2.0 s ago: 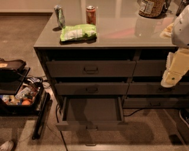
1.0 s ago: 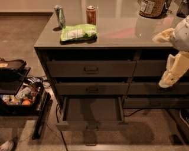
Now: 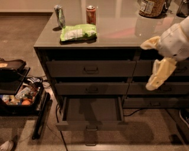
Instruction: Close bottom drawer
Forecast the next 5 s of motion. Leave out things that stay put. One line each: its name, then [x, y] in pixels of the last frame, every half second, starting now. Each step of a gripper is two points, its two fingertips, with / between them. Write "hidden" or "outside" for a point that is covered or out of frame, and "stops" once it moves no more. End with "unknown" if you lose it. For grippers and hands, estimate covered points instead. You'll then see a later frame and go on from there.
white robot gripper with yellow fingers: [141, 47]/[149, 88] [137, 55]/[142, 93] [134, 61]/[140, 99] [131, 67]/[139, 105] [132, 66]/[139, 105] [127, 76]/[129, 111] [122, 86]/[118, 117] [121, 87]/[117, 117] [119, 90]/[111, 117] [118, 92]/[106, 117] [116, 93]/[104, 117]

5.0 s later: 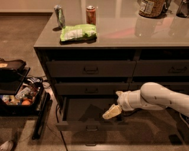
white robot gripper with yellow fingers: [116, 93]/[104, 117] [114, 96]/[101, 119] [112, 101]/[98, 121] [110, 103]/[96, 121] [107, 105]/[94, 120] [106, 105]/[92, 121] [104, 105]/[91, 121] [104, 105]/[91, 120] [103, 104]/[90, 120] [102, 104]/[90, 121] [102, 105]/[91, 122]

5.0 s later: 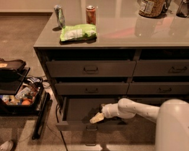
white robot gripper with yellow fingers: [102, 105]/[91, 122] [101, 105]/[92, 121] [98, 105]/[89, 122] [97, 105]/[87, 121] [97, 105]/[86, 120] [97, 105]/[86, 118] [99, 104]/[87, 117] [98, 105]/[87, 119] [98, 107]/[87, 121] [97, 110]/[86, 124] [94, 113]/[83, 128]

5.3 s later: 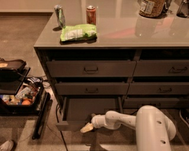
white robot gripper with yellow fingers: [92, 114]/[82, 131] [91, 116]/[80, 133] [91, 115]/[79, 132] [90, 114]/[77, 132] [89, 113]/[77, 131] [88, 113]/[77, 131] [87, 113]/[76, 131] [86, 113]/[76, 131] [85, 113]/[76, 131] [86, 111]/[76, 129] [88, 109]/[78, 125]

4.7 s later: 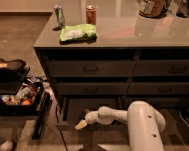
white robot gripper with yellow fingers: [86, 110]/[76, 128] [89, 109]/[79, 124] [90, 108]/[80, 123] [89, 107]/[79, 123] [89, 109]/[79, 124] [89, 111]/[79, 126] [90, 114]/[79, 129] [90, 114]/[78, 129] [89, 115]/[78, 129] [86, 116]/[78, 127] [83, 118]/[78, 126]

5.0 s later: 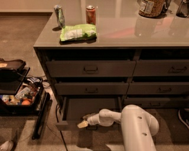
white robot gripper with yellow fingers: [83, 118]/[78, 126] [82, 119]/[78, 126] [82, 118]/[78, 125] [82, 118]/[78, 125] [82, 118]/[78, 125] [83, 116]/[78, 124] [87, 112]/[77, 123] [88, 108]/[76, 121] [88, 107]/[76, 121] [88, 107]/[75, 122] [88, 109]/[75, 124]

